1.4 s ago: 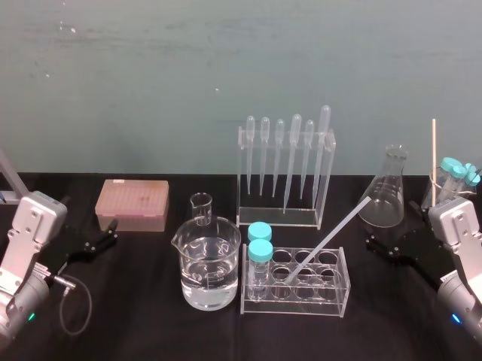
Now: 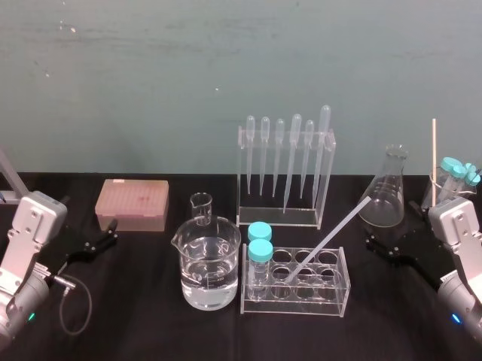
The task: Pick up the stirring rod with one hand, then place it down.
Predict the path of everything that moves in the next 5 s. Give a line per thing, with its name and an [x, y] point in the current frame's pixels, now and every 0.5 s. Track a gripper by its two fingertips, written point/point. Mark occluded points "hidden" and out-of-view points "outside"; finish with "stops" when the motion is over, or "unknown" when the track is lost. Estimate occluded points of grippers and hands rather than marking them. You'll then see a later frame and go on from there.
translucent white stirring rod: [328, 240] [328, 240] [328, 240] [328, 240] [328, 240] [328, 240] [328, 242] [328, 244] [328, 239] [329, 216] [331, 193]
robot's right gripper: [366, 225]/[407, 204] [364, 225]/[403, 208] [360, 240]/[392, 231] [337, 226]/[364, 221] [320, 215]/[348, 213] [323, 215]/[347, 213] [330, 214]/[341, 214] [337, 215]/[340, 215] [334, 212]/[337, 211] [319, 210]/[321, 208] [325, 166]/[328, 163]

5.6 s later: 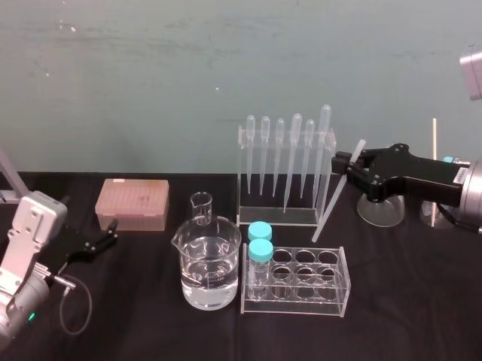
translucent white stirring rod: [338, 191] [339, 194] [339, 196] [339, 197] [338, 199] [335, 202] [332, 203] [329, 207] [324, 216] [318, 226] [315, 235]
robot's right gripper: [332, 162]/[335, 159] [332, 166]/[335, 163] [332, 167]/[335, 164] [332, 169]/[334, 166] [330, 172]/[332, 169] [327, 175]/[329, 172] [323, 175]/[326, 172] [321, 181]/[323, 178] [311, 185]/[313, 183] [307, 201]/[310, 199] [304, 212]/[306, 210]

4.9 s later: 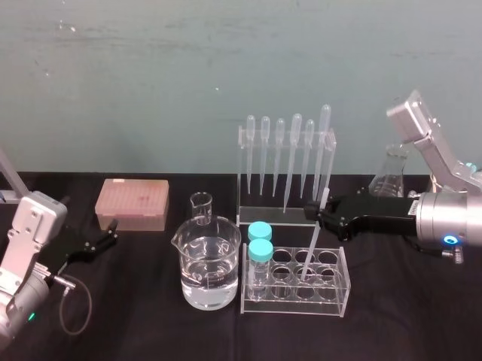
translucent white stirring rod: [315, 235] [314, 238] [312, 239] [308, 246] [308, 252] [311, 259] stops
robot's right gripper: [305, 211]/[307, 208] [303, 217]/[306, 214] [300, 218]/[306, 211] [293, 224]/[310, 204] [292, 230]/[315, 202] [308, 257]/[329, 224] [344, 286]/[366, 252] [383, 227]/[420, 202] [383, 234]/[422, 216] stops

